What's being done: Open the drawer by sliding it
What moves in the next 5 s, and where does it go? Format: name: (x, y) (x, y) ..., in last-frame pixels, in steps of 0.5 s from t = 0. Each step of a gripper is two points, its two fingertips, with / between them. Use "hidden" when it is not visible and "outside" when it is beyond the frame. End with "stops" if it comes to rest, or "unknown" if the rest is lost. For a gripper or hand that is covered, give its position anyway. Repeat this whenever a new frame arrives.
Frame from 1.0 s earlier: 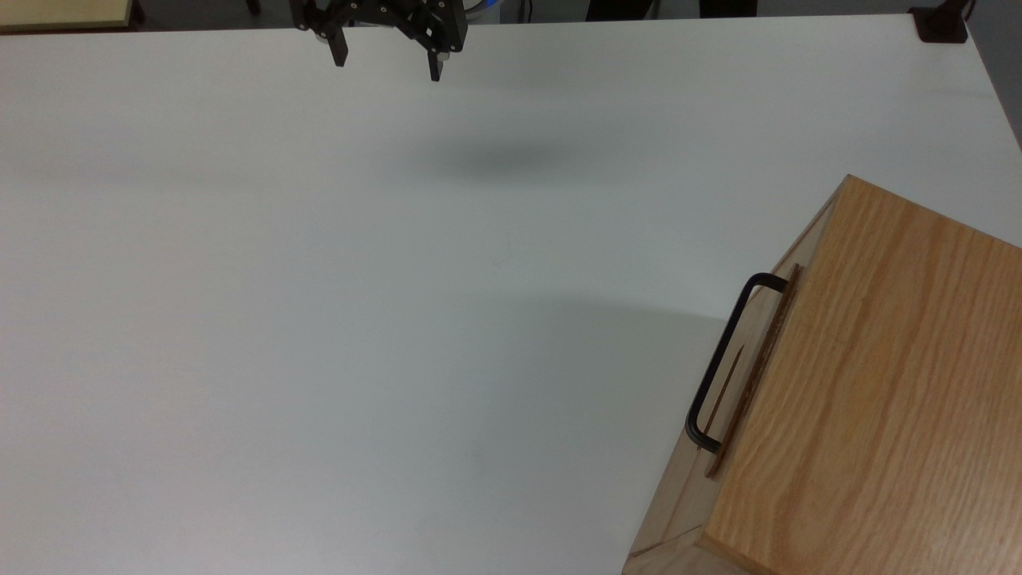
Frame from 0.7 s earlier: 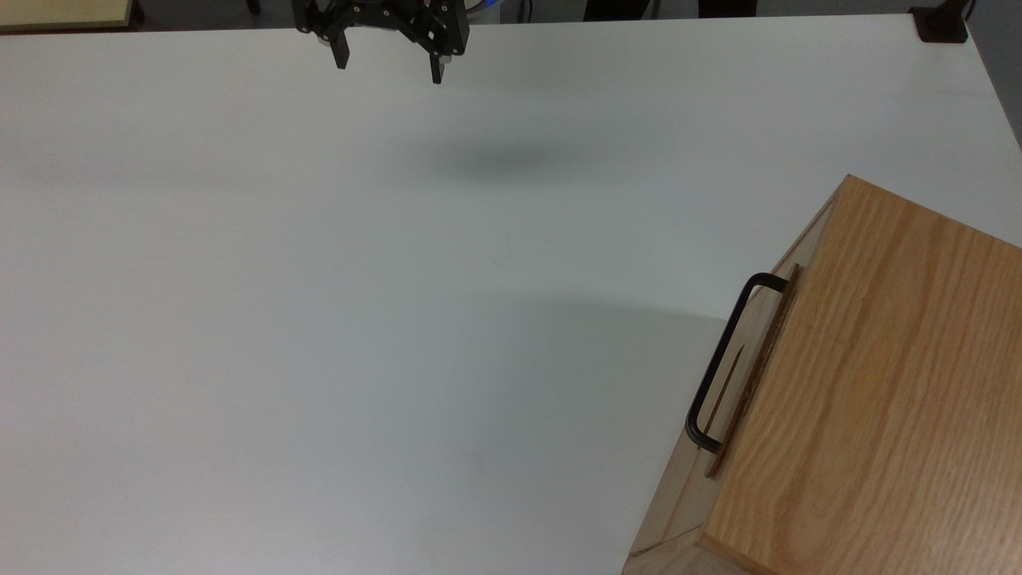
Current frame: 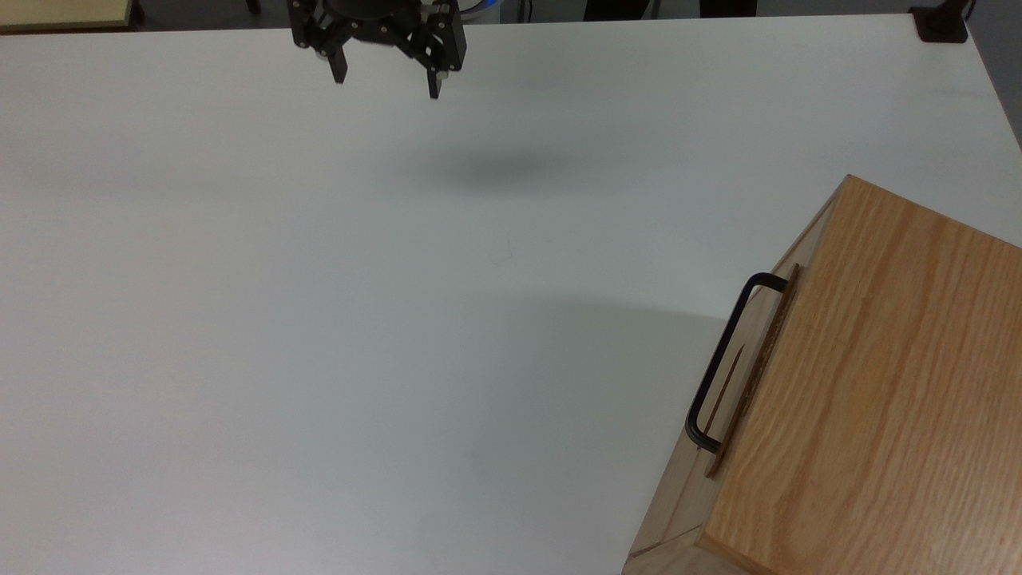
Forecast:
wooden drawer with black handle: (886, 436) (886, 436) (886, 436) (886, 436) (886, 436) (886, 436) (886, 436) (885, 435) (857, 422) (791, 392) (727, 362)
gripper: (346, 79)/(431, 93) (348, 142)/(426, 172) (457, 210)/(528, 238) (537, 252)/(609, 268) (611, 303)/(684, 314) (672, 334)/(731, 339) (708, 346)/(764, 347) (723, 362)/(737, 363) (709, 356)/(724, 356) (637, 321)/(650, 322) (561, 289)/(572, 290)

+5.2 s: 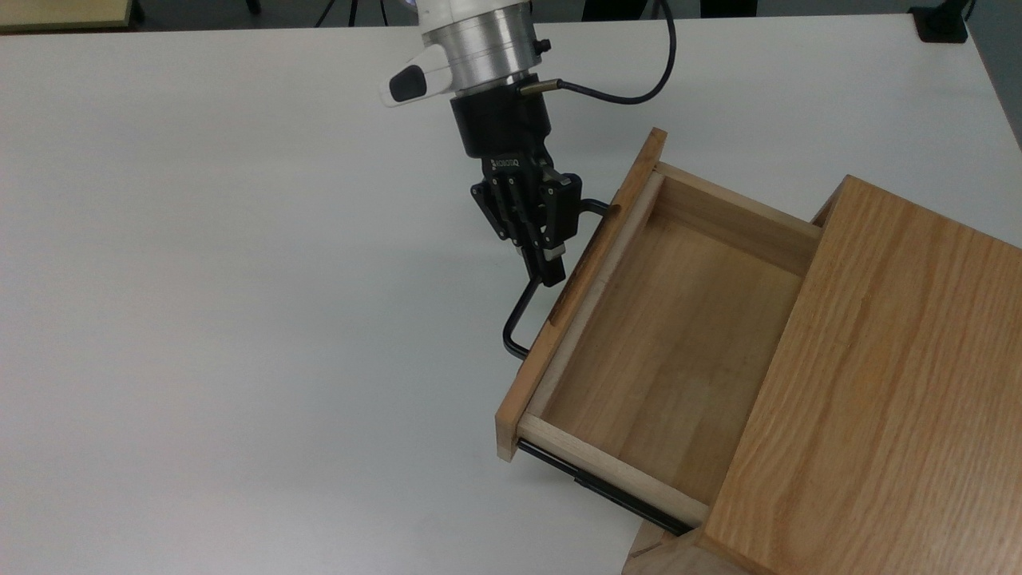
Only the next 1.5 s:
wooden drawer with black handle: (706, 351) (663, 331) stops
gripper: (546, 282)/(557, 284) (471, 255)/(504, 267) (382, 158)/(443, 174) (334, 68)/(418, 81)

